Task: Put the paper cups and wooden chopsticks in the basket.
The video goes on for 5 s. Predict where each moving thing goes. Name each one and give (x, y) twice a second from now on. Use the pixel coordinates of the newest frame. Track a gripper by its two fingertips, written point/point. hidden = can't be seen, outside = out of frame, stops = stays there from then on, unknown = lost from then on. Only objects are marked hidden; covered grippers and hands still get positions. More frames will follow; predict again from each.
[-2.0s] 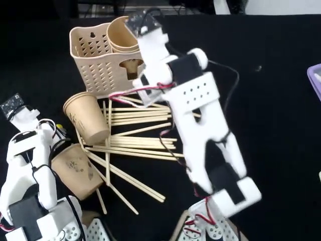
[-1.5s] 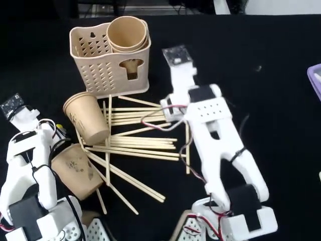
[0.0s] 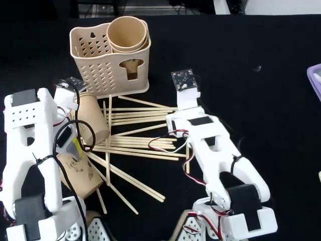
brown paper cup: (78, 172) (62, 168) (45, 164) (32, 161) hidden (55, 19) (104, 19) (99, 20) (122, 35) (125, 37) (127, 38)
left gripper: (79, 155)/(72, 161) (65, 153)/(59, 158) (51, 151)/(46, 155) (40, 149)/(35, 153) outside (74, 23)/(67, 26) (127, 19)/(120, 22) (123, 19)/(116, 23) (133, 31)/(116, 35) (123, 27)/(109, 33) (113, 23)/(101, 31)

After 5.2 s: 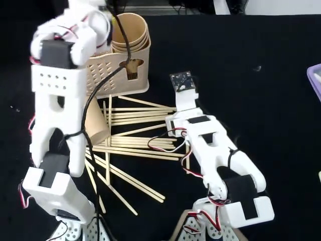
brown paper cup: (128, 39) (134, 42) (134, 41) (137, 40) (138, 40) (137, 40) (137, 45) (139, 50) stops
nested brown paper cups: (87, 118) (87, 118) (87, 118) (88, 118) (88, 118) (88, 118) (88, 118) (88, 118) (88, 118) (88, 120) (89, 132)
beige plastic basket: (111, 60) (116, 61) (116, 61) (121, 61) (122, 60) (121, 61) (120, 63) stops
wooden chopstick: (106, 144) (106, 144) (106, 144) (106, 144) (106, 144) (106, 144) (106, 144) (106, 144) (106, 144) (107, 145) (108, 150)
left gripper: (109, 21)/(98, 30) (131, 50)/(120, 53) (100, 36)/(90, 41) (89, 41)/(80, 50) (88, 44)/(79, 55) (93, 46)/(85, 57) (98, 50)/(90, 60) (91, 51)/(84, 58) (59, 46)/(53, 56) (56, 84)/(53, 94) (65, 103)/(61, 112)

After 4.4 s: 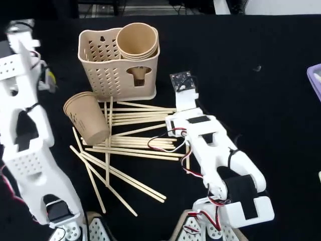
nested brown paper cups: (88, 118) (89, 129) (89, 141) (89, 152) (89, 154) (93, 149) (97, 141) (97, 144) (94, 154) (95, 158) (76, 121)
wooden chopstick: (104, 180) (103, 184) (102, 188) (100, 192) (99, 192) (101, 192) stops
wooden chopstick: (122, 177) (121, 180) (120, 183) (118, 187) (118, 189) (117, 189) (117, 189) (117, 189) (117, 190) stops
wooden chopstick: (124, 174) (125, 174) (126, 175) (127, 176) (127, 176) (127, 176) (127, 176) (127, 176) (128, 178) (128, 179) (128, 181)
wooden chopstick: (132, 154) (133, 159) (134, 164) (135, 169) (135, 170) (135, 171) (135, 171) (135, 171) (135, 174) (136, 175) (137, 179)
wooden chopstick: (139, 151) (140, 156) (140, 160) (140, 165) (140, 166) (140, 166) (140, 167) (140, 167) (140, 169) (141, 171) (142, 173)
wooden chopstick: (106, 144) (107, 149) (108, 154) (109, 160) (109, 162) (109, 162) (109, 162) (109, 162) (112, 166) (112, 168) (112, 172)
left gripper: (54, 80)/(51, 90) (63, 100)/(59, 108) (73, 119)/(68, 127) (83, 138)/(76, 145) (79, 149)/(74, 153) (83, 130)/(77, 140) (89, 104)/(81, 120) (91, 113)/(83, 126) (89, 130)/(80, 141) (88, 142)/(83, 150) (67, 112)/(62, 119)

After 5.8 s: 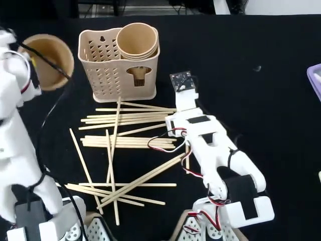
nested brown paper cups: (47, 63) (114, 39) (142, 32) (138, 41) (137, 44) stops
left gripper: (34, 63)/(28, 69) (100, 38)/(94, 42) (129, 29)/(123, 33) (127, 23)/(116, 34) (104, 38)/(93, 51) (76, 58)/(67, 71) (44, 126)/(39, 141) (56, 148)/(48, 161) (52, 150)/(44, 163) stops
right gripper: (180, 123)/(194, 120) (180, 123)/(194, 120) (180, 123)/(194, 120) (180, 123)/(194, 120) (180, 123)/(194, 120) (180, 123)/(194, 120) (176, 126)/(190, 119) (140, 176)/(146, 161) (139, 189)/(143, 172) (138, 189)/(143, 172) (137, 186)/(141, 172)

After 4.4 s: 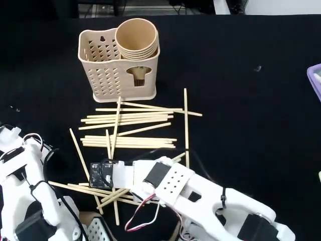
wooden chopstick: (128, 185) (128, 184) (128, 175) (129, 158) (127, 169) stops
wooden chopstick: (139, 184) (138, 183) (139, 176) (143, 163) (144, 164) (144, 162) (143, 165) (145, 157) stops
wooden chopstick: (143, 177) (143, 176) (142, 174) (145, 161) (146, 161) (146, 160) (145, 162) (147, 155) stops
wooden chopstick: (112, 177) (112, 176) (110, 161) (118, 145) (110, 156) stops
right gripper: (139, 189)/(143, 172) (136, 188)/(141, 172) (138, 178)/(141, 170) (144, 165)/(147, 159) (144, 165)/(147, 159) (143, 163)/(147, 157) (142, 166)/(146, 158) (144, 159)/(148, 153) stops

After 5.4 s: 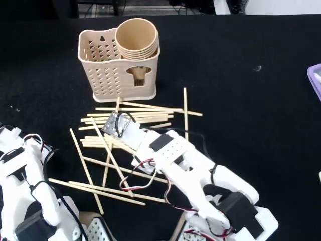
wooden chopstick: (143, 158) (143, 158) (139, 160) (137, 161) (138, 157) (139, 153) (140, 139) (141, 139) (137, 152) (137, 155) (138, 156)
wooden chopstick: (145, 156) (145, 156) (141, 158) (139, 158) (140, 155) (141, 151) (142, 137) (143, 139) (145, 152) (147, 156) (148, 157)
right gripper: (144, 161)/(148, 155) (144, 161)/(148, 155) (141, 163)/(145, 157) (139, 163)/(143, 157) (140, 159)/(144, 154) (141, 155)/(145, 150) (141, 142)/(146, 137) (142, 143)/(147, 138) (145, 155)/(149, 149) (147, 159)/(151, 153) (150, 160)/(154, 154)

